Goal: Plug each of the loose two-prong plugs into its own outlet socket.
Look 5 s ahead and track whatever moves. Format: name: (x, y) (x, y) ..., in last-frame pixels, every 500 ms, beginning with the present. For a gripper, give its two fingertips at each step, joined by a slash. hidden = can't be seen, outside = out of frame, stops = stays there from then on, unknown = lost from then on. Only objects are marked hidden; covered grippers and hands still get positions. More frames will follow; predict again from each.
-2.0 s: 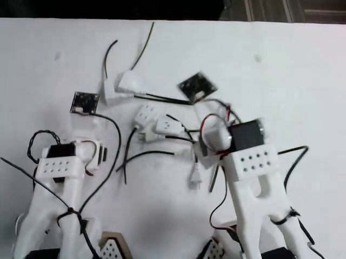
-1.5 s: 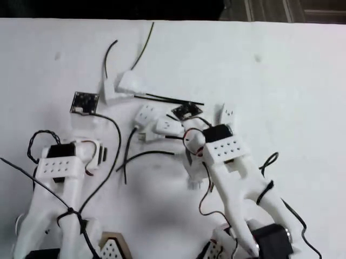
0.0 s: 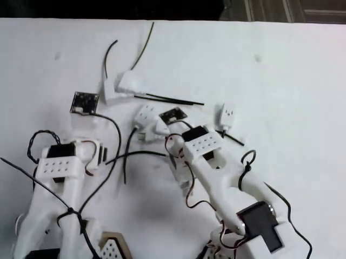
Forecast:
white two-prong plug with black cord: (185, 185) (188, 187) (187, 188) (187, 188) (186, 189) (186, 189) (192, 193) (208, 202) (215, 206) (216, 207) (217, 207)
white outlet socket with black cord: (168, 128) (169, 131) (169, 131) (169, 131) (167, 132) (165, 134) stops
white two-prong plug with black cord: (151, 138) (151, 139) (151, 139) (151, 139) (150, 141) (149, 142) stops
white two-prong plug with black cord: (179, 158) (179, 162) (179, 162) (179, 162) (177, 164) (175, 165) (175, 163) (176, 156) stops
right gripper: (178, 174)/(191, 167) (183, 173)/(196, 165) (189, 180)/(203, 173) (181, 185)/(195, 177) (179, 187)/(192, 179) (177, 188)/(190, 181) (184, 183)/(198, 176) (207, 168)/(222, 161) (209, 173)/(224, 166) (204, 185)/(218, 179) (204, 185)/(218, 179)

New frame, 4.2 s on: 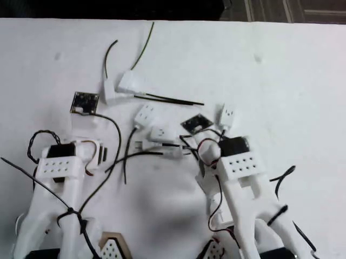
white two-prong plug with black cord: (215, 206) (216, 207) (218, 207) (219, 206) (220, 205) hidden hidden (219, 194) (222, 170) hidden (162, 148)
white outlet socket with black cord: (227, 117) (227, 117) (227, 117) (227, 117) (227, 117) (227, 117) (225, 116) (220, 114) (213, 111) stops
right gripper: (204, 181)/(220, 174) (203, 188)/(217, 182) (206, 181)/(219, 175) (209, 170)/(223, 163) (210, 165)/(226, 158) (206, 184)/(222, 178) (206, 191)/(219, 186) (208, 184)/(217, 181) (207, 157)/(215, 153) (191, 149)/(199, 143) (165, 155)/(175, 146)

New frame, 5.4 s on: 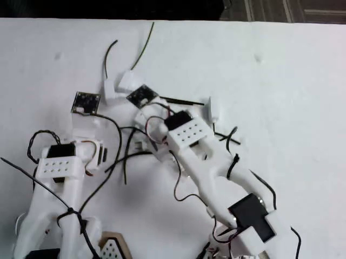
white two-prong plug with black cord: (162, 148) (162, 148) hidden hidden (162, 148) (164, 156) (177, 156) (156, 148) (146, 166) (147, 178) (151, 172)
left gripper: (105, 155)/(82, 153) (105, 155)/(82, 153) (105, 155)/(82, 153) (105, 155)/(82, 153) (105, 155)/(82, 153) (105, 155)/(82, 153) (90, 154)/(67, 155) (91, 140)/(63, 145) (117, 156)/(90, 151) (130, 163)/(105, 154) (118, 150)/(91, 147)
right gripper: (155, 151)/(170, 140) (163, 163)/(178, 152) (163, 168)/(177, 158) (162, 168)/(174, 158) (165, 165)/(173, 158) (165, 165)/(174, 158) (175, 163)/(184, 155) (155, 159)/(164, 149) (142, 173)/(151, 164) (141, 182)/(151, 173) (151, 180)/(159, 172)

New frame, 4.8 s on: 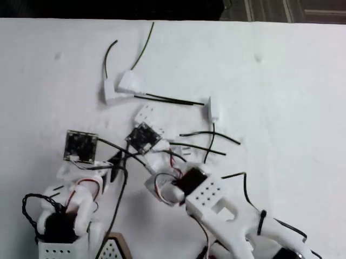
white two-prong plug with black cord: (155, 175) (146, 167) (146, 164) (145, 163) (144, 161) (143, 160) (146, 164) (148, 167) (152, 166) (151, 170) (151, 170)
left gripper: (121, 151)/(94, 147) (112, 149)/(86, 147) (112, 149)/(86, 147) (112, 149)/(86, 147) (112, 149)/(86, 147) (112, 149)/(86, 147) (112, 149)/(86, 147) (112, 149)/(86, 147) (107, 147)/(80, 147) (108, 146)/(79, 146) (111, 144)/(80, 145)
right gripper: (152, 181)/(161, 173) (150, 179)/(157, 171) (148, 176)/(156, 169) (147, 175)/(155, 167) (145, 173)/(153, 166) (143, 172)/(152, 164) (146, 175)/(154, 168) (149, 179)/(157, 171) (149, 172)/(157, 164) (146, 171)/(154, 163) (145, 171)/(154, 163)

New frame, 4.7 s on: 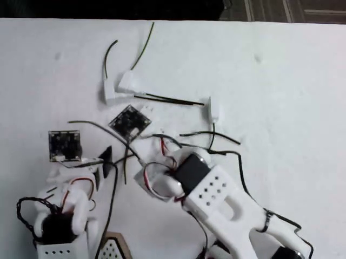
white two-prong plug with black cord: (150, 173) (152, 167) (155, 161) (168, 151) (186, 143) (196, 140) (201, 139) stops
left gripper: (111, 146)/(81, 146) (111, 143)/(80, 144) (111, 140)/(78, 141) (113, 141)/(83, 141) (125, 142)/(98, 138) (137, 128)/(114, 122) (144, 118)/(124, 111) (149, 115)/(131, 107) (148, 118)/(136, 110) (142, 122)/(131, 115) (134, 127)/(122, 120)
right gripper: (144, 173)/(152, 165) (146, 169)/(155, 162) (149, 166)/(158, 158) (163, 159)/(172, 152) (181, 154)/(192, 149) (191, 151)/(202, 147) (195, 149)/(206, 146) stops

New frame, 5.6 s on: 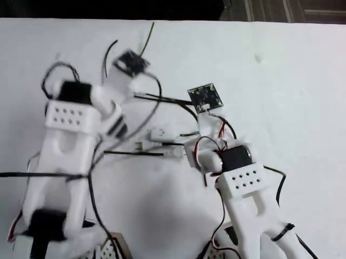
white two-prong plug with black cord: (201, 139) (201, 139) (201, 139) (201, 140) (179, 151) (152, 165) (139, 165) (136, 164) (132, 165) (132, 163) (132, 161)
left gripper: (124, 133)/(112, 126) (134, 159)/(122, 151) (144, 186)/(131, 176) (123, 168)/(101, 163) (102, 164)/(79, 162) (82, 163)/(58, 165) stops
right gripper: (195, 150)/(206, 146) (195, 150)/(206, 146) (195, 150)/(206, 146) (196, 153)/(206, 148) (174, 162)/(184, 156) (146, 173)/(156, 165) (136, 176)/(145, 168) (133, 175)/(143, 167) (130, 176)/(139, 168) (130, 174)/(139, 166) (130, 172)/(139, 164)

